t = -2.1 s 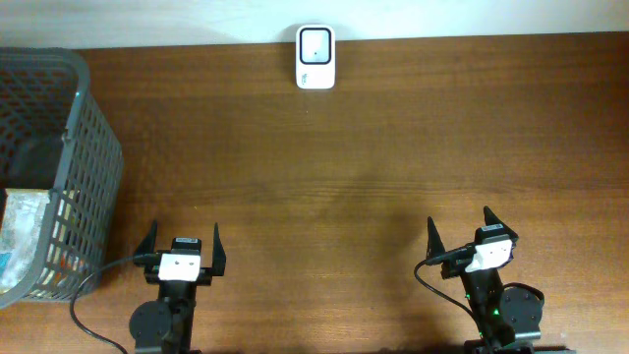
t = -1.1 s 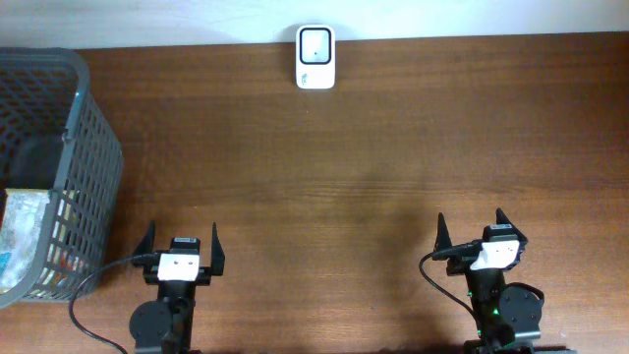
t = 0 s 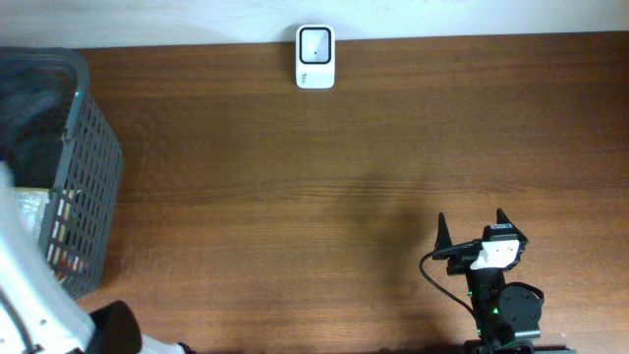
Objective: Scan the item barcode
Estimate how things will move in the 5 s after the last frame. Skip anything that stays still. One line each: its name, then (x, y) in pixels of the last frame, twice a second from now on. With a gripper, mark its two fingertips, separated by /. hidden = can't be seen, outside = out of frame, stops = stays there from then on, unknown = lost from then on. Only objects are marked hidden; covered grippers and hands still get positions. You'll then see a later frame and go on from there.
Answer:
pale yellow snack bag: (20, 241) (20, 241) (55, 219) (186, 134) (289, 206) (303, 218) stops
green snack packet: hidden hidden hidden (31, 232) (31, 232) (34, 231) (37, 229) hidden (235, 188) stops
robot's left gripper: outside/(35, 81) (17, 227)/(62, 198) (38, 204)/(38, 204) (171, 61)/(171, 61) (299, 132)/(339, 161) outside (27, 263)/(35, 218) outside (201, 147)/(216, 145) (122, 64)/(180, 54) (19, 256)/(51, 213)

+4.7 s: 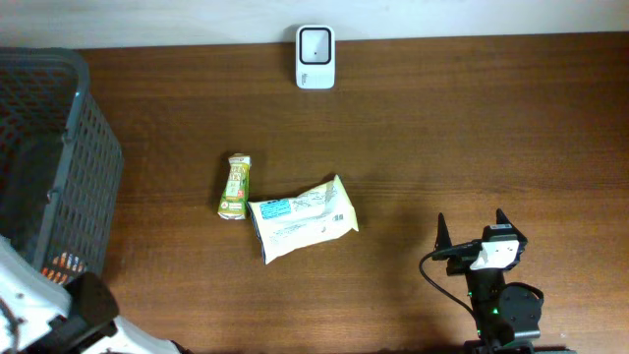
orange tissue pack: (64, 266) (64, 266) (23, 218) (103, 198) (213, 185) (279, 177) stops
teal tissue pack: hidden hidden hidden hidden hidden (1, 256) hidden hidden hidden (30, 61) (272, 152)
robot's left gripper: outside (45, 266)/(71, 234) (20, 221)/(20, 221) (40, 87)/(40, 87) (273, 168)/(312, 176) outside outside/(18, 219) outside/(10, 222) outside outside (317, 154)/(317, 154)

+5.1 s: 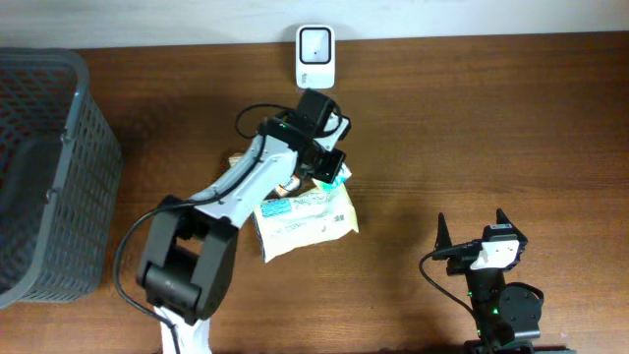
pale yellow snack bag: (304, 218) (302, 219) (302, 219) (302, 219) (302, 219) (302, 219) (302, 219) (302, 219) (306, 219) (314, 217) (322, 216)
teal tissue pack: (332, 175) (328, 174) (325, 173) (325, 173) (325, 173) (325, 173) (325, 173) (326, 172) (323, 169) (317, 165) (311, 161)
robot's left gripper: (330, 167)/(330, 167) (137, 77)/(195, 74) (85, 97)/(143, 85) stops
robot's right gripper: (443, 215)/(496, 210) (443, 215)/(496, 210) (443, 215)/(496, 210) (443, 215)/(496, 210) (443, 215)/(496, 210) (427, 219)/(477, 206) (371, 155)/(395, 144) (241, 234)/(260, 223) (330, 219)/(358, 217) (350, 197)/(371, 197) (369, 195)/(369, 195)

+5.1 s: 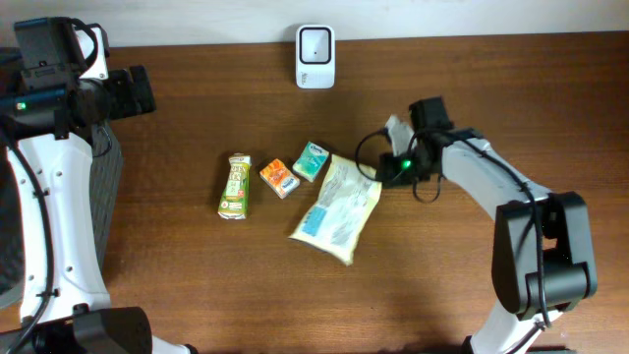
pale yellow snack bag: (338, 208) (358, 197) (371, 192) (375, 188) (371, 184) (380, 190) (373, 160) (382, 182) (379, 191) (371, 193) (385, 160)
teal tissue pack: (311, 161) (308, 163) (299, 171) stops
robot's right gripper: (379, 175)/(379, 175) (296, 210)/(319, 207) (355, 203)/(380, 205) (424, 230)/(451, 251) (381, 195)/(397, 212) (397, 205)/(397, 205) (390, 163)/(390, 163) (410, 181)/(410, 181) (397, 194)/(423, 203) (387, 201)/(387, 201) (400, 157)/(401, 157)

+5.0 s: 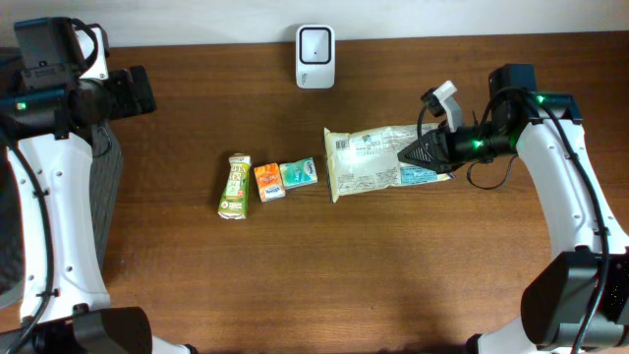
pale yellow snack bag: (385, 160) (362, 87) (342, 29) (336, 23) (338, 27) (394, 77) (483, 155) (520, 186) (523, 187) stops
teal tissue pack: (299, 173) (299, 173) (299, 173) (299, 173) (299, 173) (299, 173) (299, 173) (301, 176) (304, 180) (315, 184) (342, 188)
robot's right gripper: (400, 157)/(401, 157) (380, 81)/(380, 81) (346, 27)/(346, 27) (335, 19)/(335, 18) (340, 21)/(340, 21) (431, 29)/(431, 29) (534, 179)/(534, 180) (503, 130)/(544, 153) (279, 141)/(304, 141) (282, 192)/(313, 187) (384, 202)/(384, 202)

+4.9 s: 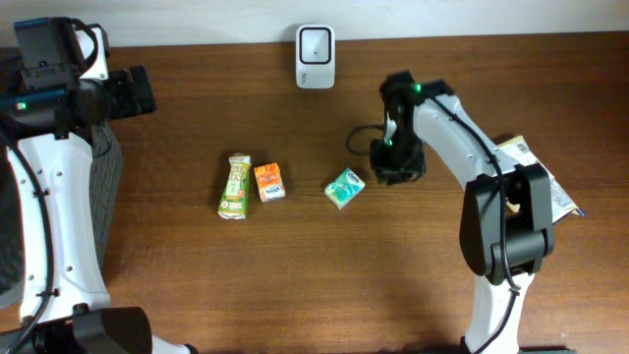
teal tissue pack: (344, 188) (338, 190) (334, 191) (345, 153) (384, 117) (365, 124) hidden hidden (307, 29) (391, 106) (467, 179)
robot's right gripper: (380, 184)/(385, 184) (349, 165)/(349, 165) (334, 195)/(348, 197) (343, 169)/(343, 169) (393, 123)/(393, 123) (371, 133)/(371, 133) (346, 42)/(346, 42) (333, 42)/(333, 41) (333, 50)/(334, 50) (461, 120)/(461, 120) (460, 172)/(490, 183)

